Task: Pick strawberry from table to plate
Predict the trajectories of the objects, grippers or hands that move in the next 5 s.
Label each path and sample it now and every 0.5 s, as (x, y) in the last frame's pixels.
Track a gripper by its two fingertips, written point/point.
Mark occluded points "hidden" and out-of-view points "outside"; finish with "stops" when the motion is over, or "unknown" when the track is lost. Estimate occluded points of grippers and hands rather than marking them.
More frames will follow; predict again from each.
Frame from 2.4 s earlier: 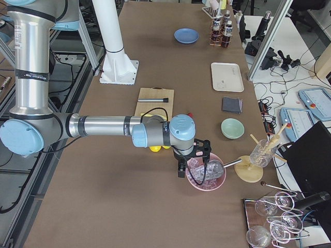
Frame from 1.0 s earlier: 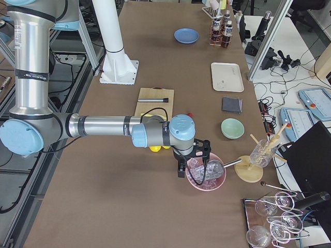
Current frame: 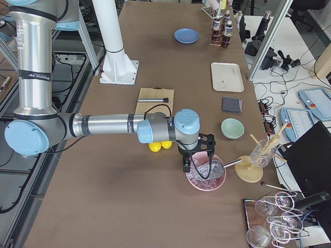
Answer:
blue plate: (186, 36) (186, 36) (186, 36) (186, 36) (186, 36) (186, 36) (185, 36) (184, 36) (182, 41) (180, 47) (177, 54)
robot's left gripper: outside (194, 0)/(191, 4) (191, 12)/(188, 15) (186, 21)/(184, 24) (186, 26)/(183, 30) (186, 29)/(184, 32) (186, 31)/(185, 32) (186, 31)/(186, 31) (189, 30)/(189, 30) (186, 37)/(186, 37) (178, 48)/(178, 48)
robot's right gripper: (188, 151)/(187, 170) (191, 139)/(191, 156) (194, 123)/(194, 139) (194, 118)/(194, 132) (194, 114)/(193, 128) (194, 114)/(193, 128) (194, 114)/(193, 128) (194, 114)/(193, 128) (194, 113)/(193, 127) (194, 109)/(193, 122) (192, 103)/(190, 115)

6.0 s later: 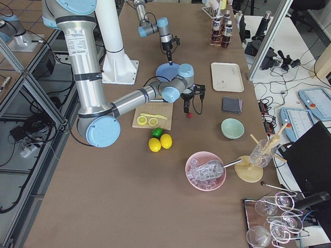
red strawberry: (190, 115) (190, 115) (190, 115) hidden hidden hidden hidden (181, 79) (177, 77) (172, 74) (170, 73)
robot's left gripper: (171, 65)/(171, 65) (172, 64)/(172, 66) (174, 59)/(174, 63) (174, 59)/(174, 62) (175, 58)/(175, 61) (178, 55)/(178, 58) (188, 42)/(186, 46) (195, 33)/(191, 37) (192, 27)/(190, 31) (188, 22)/(186, 27) (189, 21)/(186, 25)
robot's right gripper: (188, 101)/(187, 113) (187, 102)/(186, 114) (188, 104)/(187, 115) (190, 107)/(189, 118) (190, 112)/(190, 116) (194, 105)/(193, 108) (191, 93)/(191, 96) (182, 78)/(181, 80) (171, 72)/(171, 75) stops

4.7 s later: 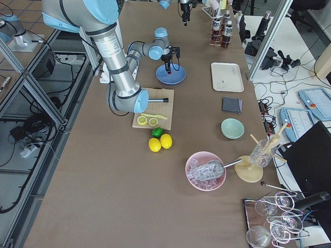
robot's left gripper: (188, 21)/(186, 26) (189, 20)/(186, 25) (189, 20)/(186, 25) (189, 19)/(186, 23) (190, 5)/(187, 10) outside stops
robot's right gripper: (170, 71)/(170, 73) (170, 72)/(170, 75) (170, 71)/(170, 76) (171, 65)/(171, 73) (180, 71)/(180, 80) (192, 94)/(195, 105) (195, 124)/(199, 139) (193, 151)/(197, 169) (190, 160)/(192, 179) stops

